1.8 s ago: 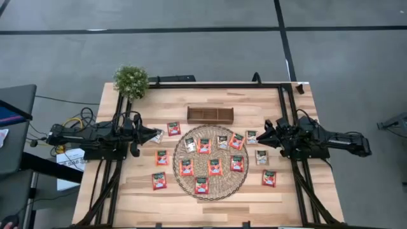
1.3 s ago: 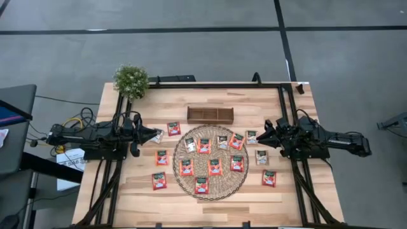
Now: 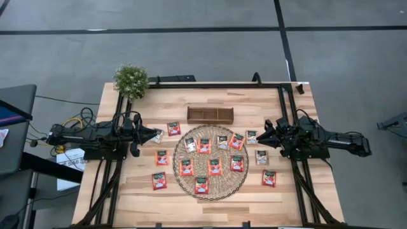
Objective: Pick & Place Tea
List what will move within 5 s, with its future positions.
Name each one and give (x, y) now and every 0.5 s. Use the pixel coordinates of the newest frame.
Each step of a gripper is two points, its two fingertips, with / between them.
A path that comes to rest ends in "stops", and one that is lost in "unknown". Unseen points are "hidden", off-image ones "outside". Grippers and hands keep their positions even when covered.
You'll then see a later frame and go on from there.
robot's right gripper: (257, 141)/(256, 139) (257, 141)/(256, 139) (258, 138)/(257, 136) (261, 127)/(260, 125) (259, 138)/(259, 138) (257, 130)/(257, 130) (255, 129)/(257, 126) (254, 133)/(259, 127) (250, 135)/(254, 130) (252, 136)/(255, 132) (254, 135)/(255, 134)

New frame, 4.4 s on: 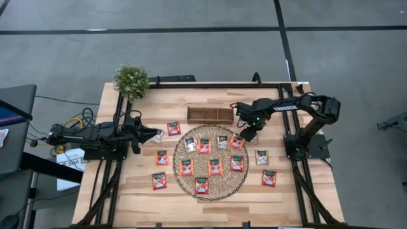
robot's right gripper: (252, 136)/(256, 132) (254, 135)/(255, 133) (256, 129)/(256, 129) (233, 113)/(233, 113) (227, 102)/(227, 102) (224, 106)/(224, 106) (224, 105)/(224, 105) (224, 103)/(224, 103) (226, 106)/(226, 106) stops

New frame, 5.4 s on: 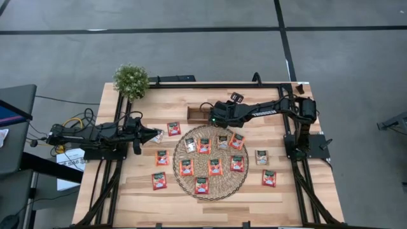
robot's right gripper: (227, 105)/(228, 103) (226, 106)/(227, 104) (226, 106)/(227, 104) (225, 108)/(226, 106) (226, 109)/(227, 106) (244, 119)/(246, 114) (257, 145)/(260, 133) (263, 155)/(264, 142) (264, 155)/(266, 143) (261, 155)/(262, 143) (262, 159)/(262, 147)

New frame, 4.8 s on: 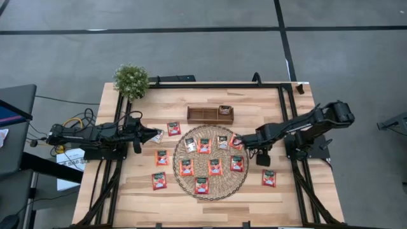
robot's right gripper: (261, 158)/(262, 145) (262, 159)/(262, 147) (261, 156)/(261, 149) (262, 154)/(262, 151) (263, 152)/(263, 150) (258, 146)/(258, 146) (259, 141)/(259, 141) (237, 117)/(237, 117) (230, 101)/(230, 101) (227, 105)/(227, 105) (227, 107)/(227, 107)

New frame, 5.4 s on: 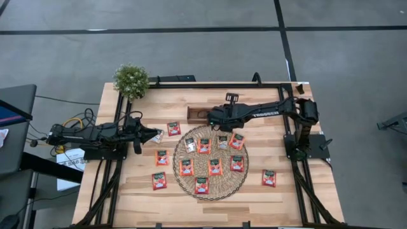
robot's right gripper: (227, 107)/(227, 107) (227, 108)/(227, 108) (226, 109)/(226, 109) (227, 108)/(227, 108) (227, 109)/(227, 109) (226, 111)/(227, 107) (227, 115)/(228, 110) (223, 143)/(223, 138) (223, 143)/(223, 139) (221, 138)/(220, 134) (225, 143)/(224, 135)

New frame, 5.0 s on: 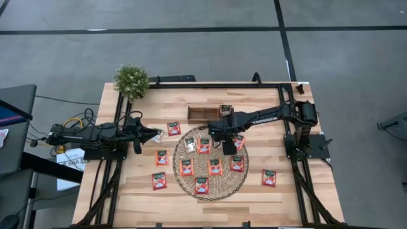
robot's right gripper: (225, 143)/(224, 135) (222, 140)/(222, 133) (223, 142)/(222, 136) (223, 140)/(223, 139) (223, 138)/(223, 138) (223, 117)/(223, 117) (229, 109)/(229, 109) (227, 107)/(227, 107) stops

